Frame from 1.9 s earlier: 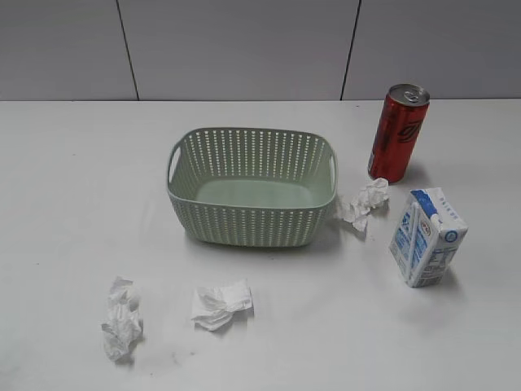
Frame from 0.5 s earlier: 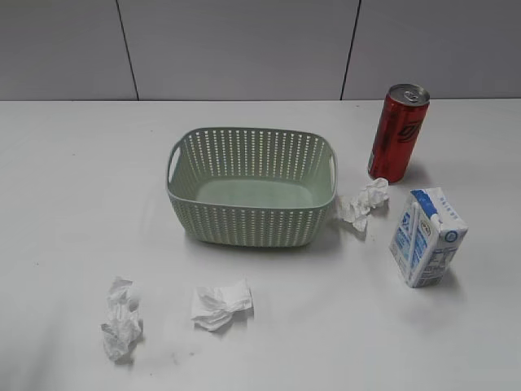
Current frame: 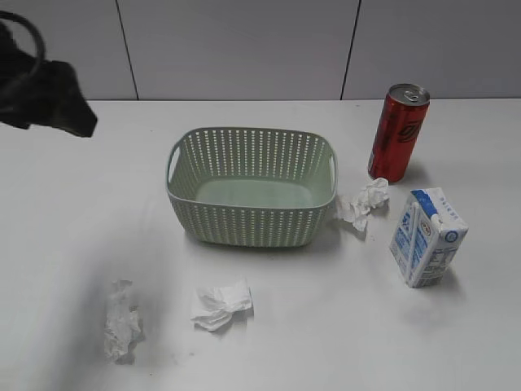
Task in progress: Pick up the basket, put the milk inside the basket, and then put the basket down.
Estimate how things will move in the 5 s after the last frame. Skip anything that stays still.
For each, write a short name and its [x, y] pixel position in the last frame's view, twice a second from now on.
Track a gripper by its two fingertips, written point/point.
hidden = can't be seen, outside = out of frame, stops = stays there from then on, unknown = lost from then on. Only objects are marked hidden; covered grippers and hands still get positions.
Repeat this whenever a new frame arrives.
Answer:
green perforated basket: [252, 187] [251, 186] [249, 185] [246, 183] [243, 182] [223, 154] [217, 153] [218, 152] stops
robot's left gripper: [34, 123]/[87, 131] [123, 135]/[167, 138] [157, 174]/[196, 174] [177, 182]/[190, 181] [182, 176]/[182, 176] [150, 142]/[150, 142] stops
robot's right gripper: outside outside outside outside outside outside outside outside [428, 195]/[485, 186] [399, 240]/[448, 232] [407, 245]/[430, 241]

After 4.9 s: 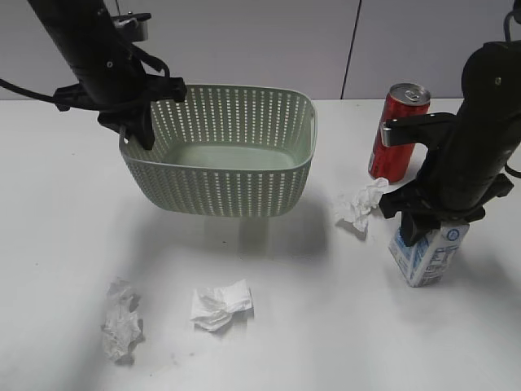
green perforated basket: [220, 150] [221, 148] [222, 148] [222, 147] [220, 153] [221, 152] [229, 148] [234, 161] [238, 182] stops
blue and white milk carton: [428, 238] [452, 193] [390, 45] [266, 97] [258, 144] [259, 140] [266, 133] [268, 148] [271, 170] stops
robot's left gripper: [148, 145]/[148, 145] [150, 144]/[150, 144] [151, 143]/[151, 143] [151, 143]/[151, 143] [147, 144]/[147, 144] [149, 144]/[149, 144] [158, 141]/[158, 141] [167, 158]/[167, 158] [162, 172]/[194, 166] [100, 119]/[152, 118] outside/[4, 35]
robot's right gripper: [407, 245]/[431, 241] [424, 202]/[449, 197] [360, 37]/[387, 34] [240, 107]/[263, 101] [230, 144]/[270, 133] outside [474, 186]/outside outside outside outside outside

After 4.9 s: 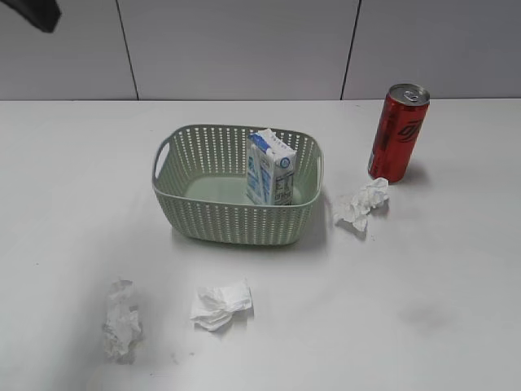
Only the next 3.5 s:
robot's left gripper: outside/[36, 25] outside outside stops

